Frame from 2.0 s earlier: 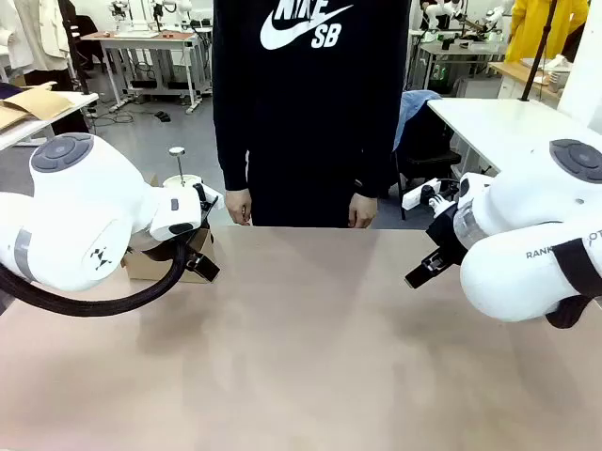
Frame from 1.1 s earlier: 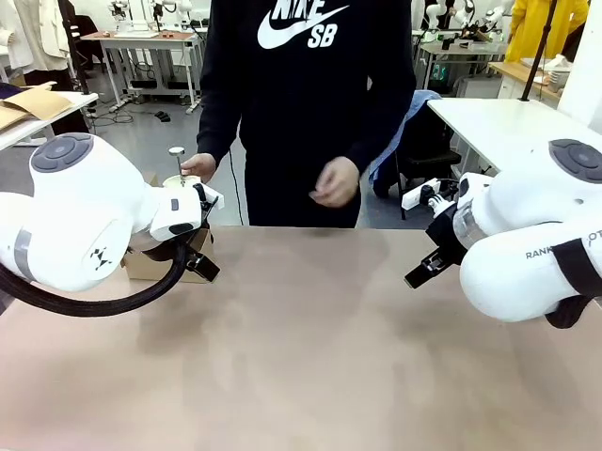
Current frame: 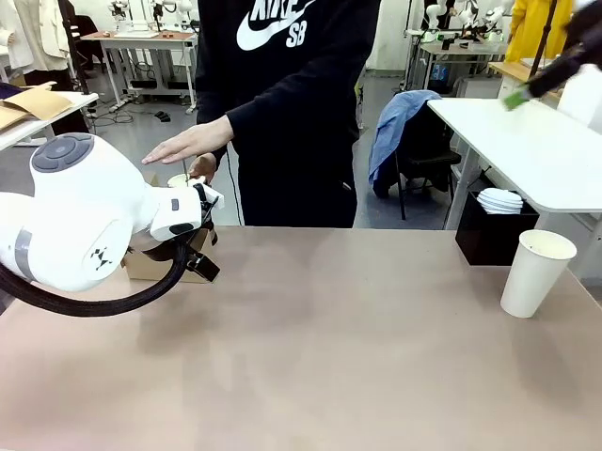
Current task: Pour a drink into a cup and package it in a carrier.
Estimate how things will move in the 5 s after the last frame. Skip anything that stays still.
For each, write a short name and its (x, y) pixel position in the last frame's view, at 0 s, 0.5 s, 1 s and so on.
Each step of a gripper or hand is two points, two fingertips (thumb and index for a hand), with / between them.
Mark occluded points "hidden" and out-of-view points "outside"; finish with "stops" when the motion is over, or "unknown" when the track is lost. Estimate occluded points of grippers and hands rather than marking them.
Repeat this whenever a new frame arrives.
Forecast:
glass French press: (192, 208) (192, 208) (192, 208) (192, 208) (192, 208) (192, 208) (200, 182) (209, 157) (203, 116) (217, 125) (244, 116)
hand on the left: (192, 169)/(193, 177) (192, 170)/(193, 177) (194, 170)/(195, 178) (194, 171)/(195, 178) (194, 171)/(196, 179) (195, 172)/(197, 179) (195, 147)/(196, 158) (196, 123)/(195, 137) (186, 80)/(185, 96) (200, 86)/(198, 101) (229, 74)/(229, 92)
hand on the right: (167, 155)/(143, 162) (165, 138)/(142, 167) (167, 145)/(148, 171) (167, 151)/(151, 175) (168, 157)/(155, 180) (168, 163)/(158, 184) (180, 140)/(171, 156) (191, 116)/(184, 128) (184, 68)/(179, 74) (200, 75)/(194, 86) (233, 62)/(229, 73)
robot's right gripper: (531, 94)/(518, 104) (598, 162)/outside (593, 155)/outside outside (599, 227)/outside (583, 255)/(598, 282) (558, 261)/(567, 285) (545, 262)/(552, 284) (525, 264)/(533, 285) (515, 260)/(523, 281) (513, 262)/(520, 278)

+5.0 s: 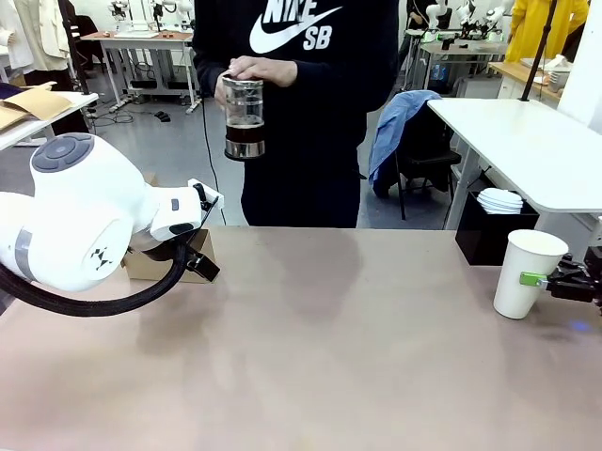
glass French press: (244, 116) (270, 117) (276, 119) (275, 119) (287, 121) (309, 132) (333, 145) (346, 153) (347, 153) stops
tall white paper cup: (527, 273) (529, 268) (506, 233) (436, 198) (387, 201) (381, 208) stops
hand on the left: (229, 74)/(229, 92) (257, 78)/(255, 96) (263, 81)/(260, 99) (264, 82)/(260, 99) (276, 85)/(272, 103) (297, 96)/(295, 114) (326, 107)/(324, 124) (350, 114)/(346, 130) (362, 115)/(357, 130) (370, 115)/(362, 130) (378, 116)/(368, 130)
hand on the right: (233, 62)/(229, 73) (258, 60)/(261, 76) (264, 62)/(271, 77) (267, 62)/(276, 76) (280, 67)/(294, 79) (300, 82)/(320, 89) (332, 93)/(354, 108) (352, 102)/(378, 123) (359, 106)/(389, 132) (366, 110)/(392, 137) (372, 112)/(395, 139)
robot's right gripper: (513, 262)/(520, 278) (513, 261)/(520, 276) (508, 219)/(504, 234) (427, 184)/(411, 192) (385, 192)/(369, 201) (379, 199)/(363, 208) stops

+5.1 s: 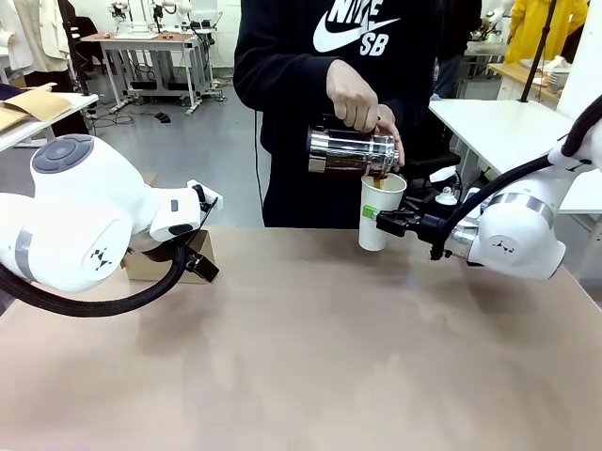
glass French press: (352, 151) (346, 157) (342, 156) (260, 180) (204, 202) (189, 210) stops
hand on the left: (379, 116)/(370, 131) (365, 124)/(350, 134) (328, 123)/(325, 140) (251, 142)/(247, 157) (207, 164)/(209, 175) (198, 172)/(202, 182) (222, 207)/(222, 215) (257, 219)/(254, 224) (292, 222)/(288, 226) (322, 215)/(318, 233) (347, 202)/(346, 245)
hand on the right: (373, 113)/(396, 139) (367, 92)/(382, 130) (333, 82)/(340, 112) (259, 108)/(254, 138) (205, 132)/(189, 162) (195, 145)/(174, 172) (322, 178)/(321, 189) (403, 183)/(409, 191) (465, 180)/(472, 189) (457, 173)/(464, 187) (403, 165)/(409, 186)

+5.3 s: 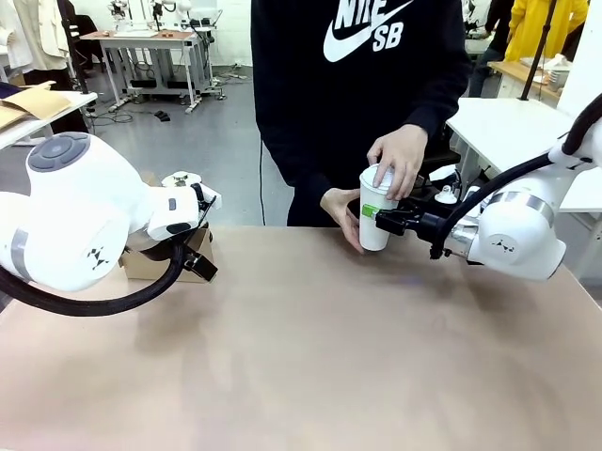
glass French press: (188, 210) (188, 210) (188, 210) (188, 210) (188, 210) (188, 210) (191, 209) (219, 200) (317, 165) (424, 138) (449, 115)
tall white paper cup: (380, 210) (380, 210) (380, 210) (380, 210) (380, 210) (380, 210) (384, 188) (394, 146) (409, 101) (416, 95) (415, 95)
white plastic lid: (382, 178) (383, 180) (384, 181) (383, 181) (383, 180) (383, 180) (388, 155) (398, 105) (414, 49) (422, 40) (422, 40)
hand on the left: (362, 194)/(363, 252) (363, 195)/(364, 250) (364, 195)/(362, 248) (352, 199)/(355, 226) (294, 216)/(289, 226) (219, 191)/(219, 201) (199, 176)/(203, 187) (219, 161)/(224, 174) (306, 131)/(303, 145) (396, 117)/(396, 133) outside
hand on the right: (371, 160)/(375, 185) (362, 170)/(363, 184) (362, 173)/(363, 190) (408, 164)/(412, 175) outside outside outside (398, 194)/(396, 201) (394, 184)/(388, 193) (380, 176)/(374, 182) outside
robot's right gripper: (379, 200)/(364, 209) (380, 201)/(364, 209) (380, 201)/(365, 210) (380, 201)/(364, 210) (379, 202)/(364, 210) (379, 202)/(364, 210) (379, 197)/(364, 205) (392, 133)/(377, 140) (409, 81)/(392, 88) stops

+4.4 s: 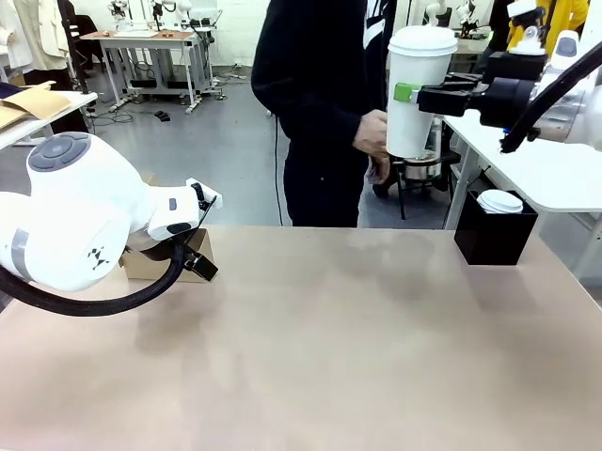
glass French press: (420, 143) (444, 120) (464, 101) hidden hidden hidden hidden hidden hidden hidden hidden
brown cardboard cup carrier: (165, 244) (165, 244) (165, 244) (165, 244) (165, 244) (165, 244) (165, 244) (165, 244) (165, 244) (167, 234) (204, 238)
white lidded cup: hidden hidden hidden hidden (134, 231) (134, 231) (134, 231) (134, 231) (134, 231) (136, 220) (171, 221)
hand on the left: (396, 117)/(396, 133) outside outside outside outside outside outside outside outside (438, 155)/(443, 160) (436, 159)/(441, 164)
robot's left gripper: (214, 280)/(184, 258) (214, 280)/(184, 258) (214, 275)/(183, 254) (183, 216)/(144, 199) (163, 168)/(118, 160) (171, 185)/(128, 179) (160, 196)/(152, 195) (162, 194)/(149, 193) (157, 194)/(156, 194) (158, 189)/(157, 189) (184, 148)/(183, 148)

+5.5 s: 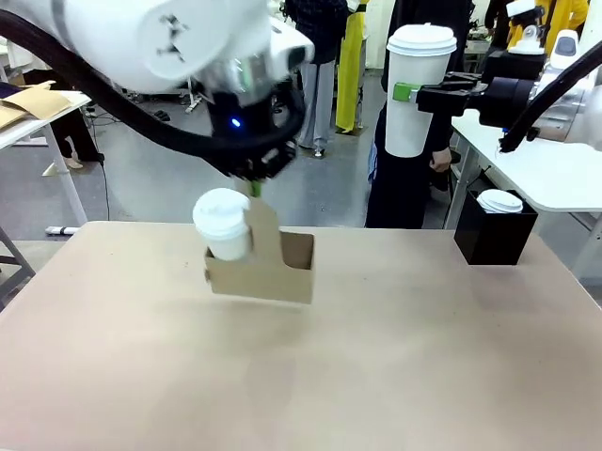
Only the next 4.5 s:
tall white paper cup: (415, 95) (415, 95) (415, 95) (415, 95) (413, 97) (405, 127) (387, 177) (378, 195) (360, 222) (337, 251)
white plastic lid: (422, 39) (422, 39) (422, 39) (422, 39) (420, 42) (414, 73) (396, 129) (384, 150) (365, 181) (342, 211)
brown cardboard cup carrier: (261, 255) (280, 290) (295, 318) stops
white lidded cup: (227, 237) (250, 274) (268, 304) stops
hand on the left: (432, 165)/(438, 171) (439, 170)/(445, 175) (444, 173)/(451, 179) (444, 176)/(451, 179) (418, 162)/(424, 166) (375, 142)/(375, 148) (351, 137)/(349, 143) (316, 138)/(314, 144) (296, 141)/(293, 147) (292, 151)/(291, 157)
hand on the right: outside outside outside outside outside outside (422, 135)/(423, 141) (394, 136)/(396, 142) (373, 142)/(374, 148) (372, 167)/(373, 172)
robot's left gripper: (259, 191)/(258, 191) (295, 240)/(294, 240) (306, 263)/(304, 263) (306, 262)/(305, 262) (329, 249)/(283, 247) (308, 201)/(260, 198) (236, 203)/(197, 183) (233, 209)/(195, 188) (193, 234)/(160, 211) (145, 231)/(125, 207)
robot's right gripper: (411, 82)/(395, 88) (411, 82)/(395, 88) (411, 82)/(395, 88) (411, 82)/(395, 88) (410, 85)/(395, 91) (391, 118)/(392, 127) (365, 168)/(377, 187) (361, 176)/(372, 196) (340, 208)/(353, 230) (317, 236)/(334, 260)

